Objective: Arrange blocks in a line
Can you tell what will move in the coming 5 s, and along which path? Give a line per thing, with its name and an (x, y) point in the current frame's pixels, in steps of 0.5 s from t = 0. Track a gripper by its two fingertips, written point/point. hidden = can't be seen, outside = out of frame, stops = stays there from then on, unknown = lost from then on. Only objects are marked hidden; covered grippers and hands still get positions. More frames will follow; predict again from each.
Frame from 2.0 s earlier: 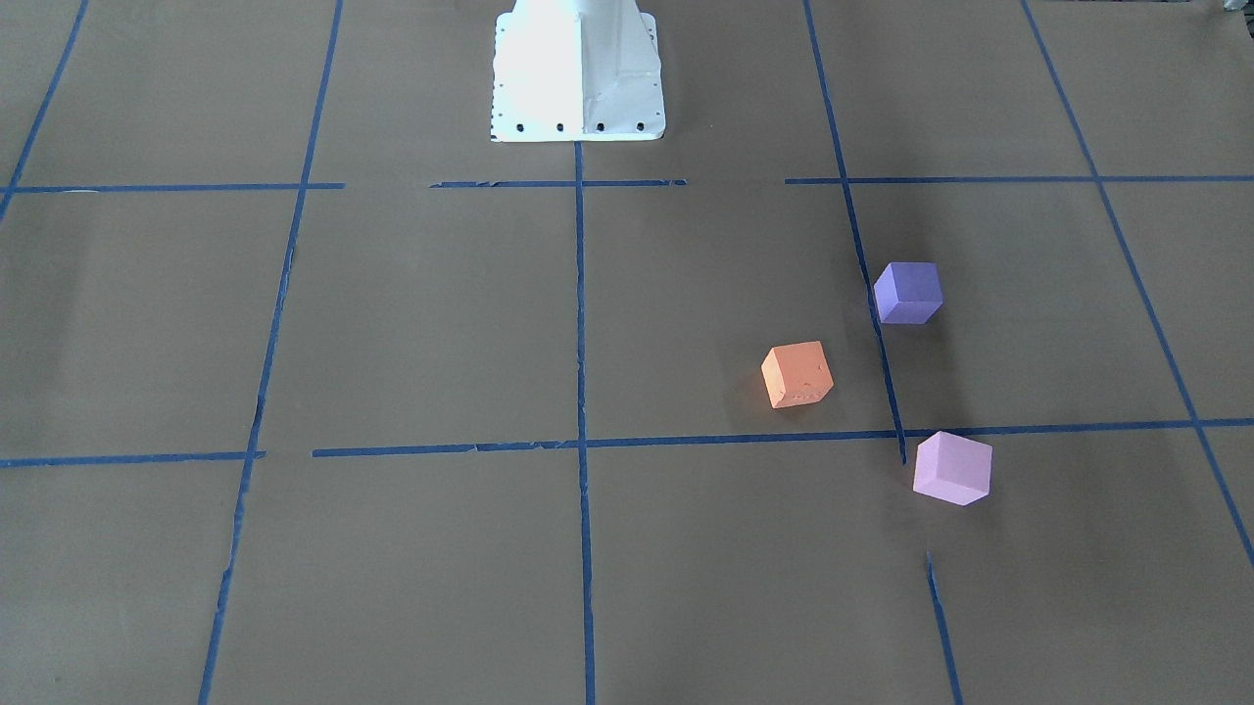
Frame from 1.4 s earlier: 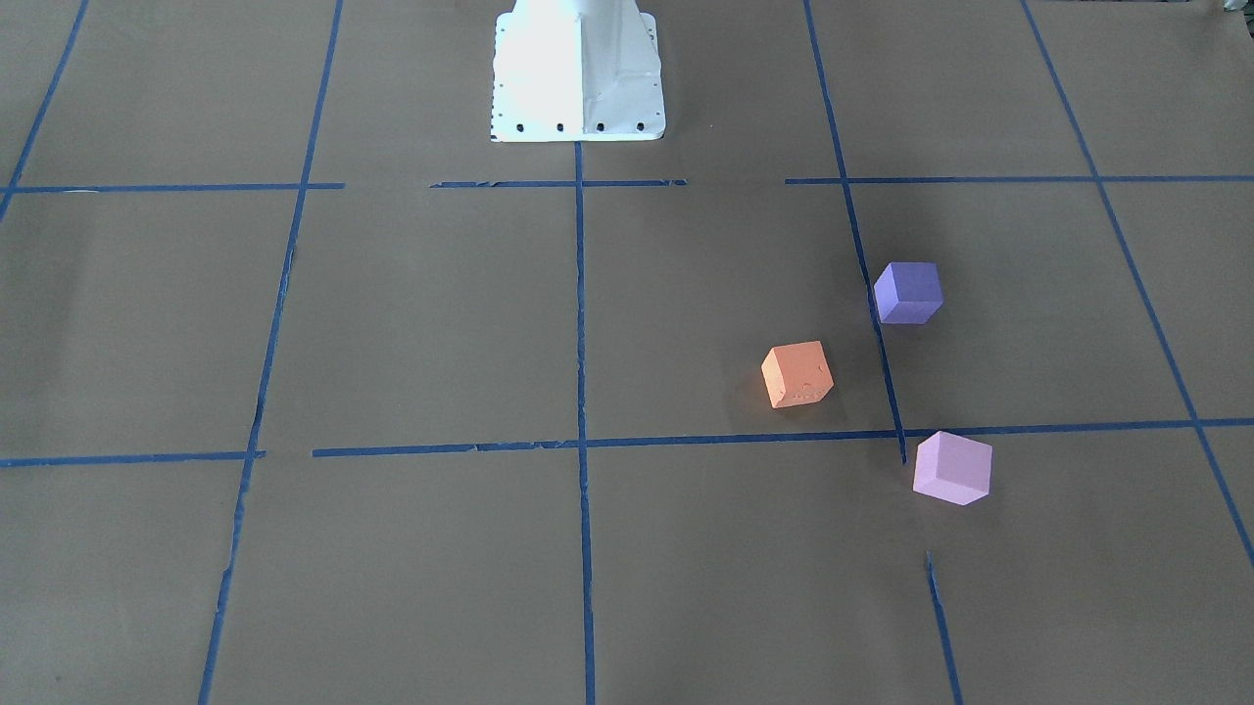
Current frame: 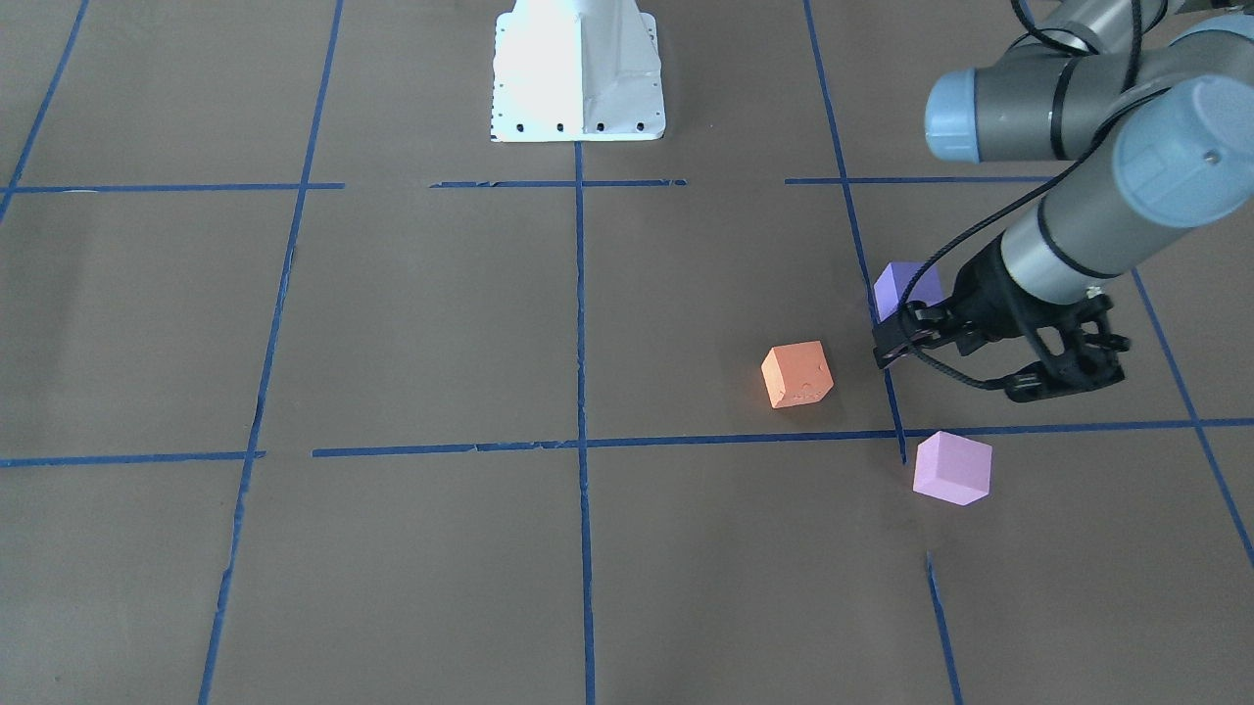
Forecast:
orange block: (797, 374) (797, 374) (797, 374) (797, 375) (797, 376) (852, 359) (935, 332) (1018, 305) (980, 328) (934, 353) (911, 365)
robot's left gripper: (901, 353)/(828, 366) (845, 368)/(779, 386) (841, 365)/(778, 381) (836, 365)/(773, 379) (828, 365)/(767, 377) (815, 371)/(774, 379) (878, 344)/(836, 352) (1031, 300)/(982, 302) (1043, 337)/(1000, 338) (966, 368)/(929, 370) (919, 362)/(883, 363)

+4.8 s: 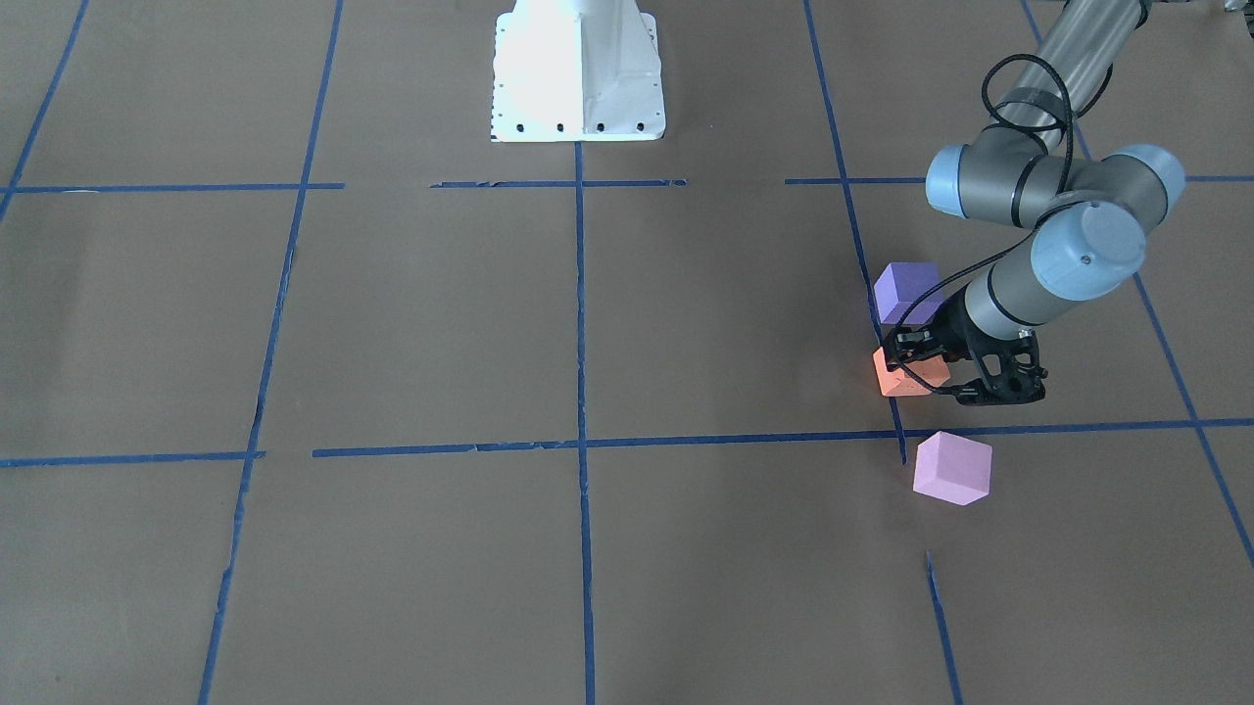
robot's left gripper: (926, 364)/(890, 366) (921, 360)/(884, 361) (921, 358)/(885, 359) (929, 356)/(892, 357) (937, 355)/(901, 356) (950, 355)/(899, 357) (1015, 364)/(949, 368) (1241, 337)/(1155, 339) outside outside outside

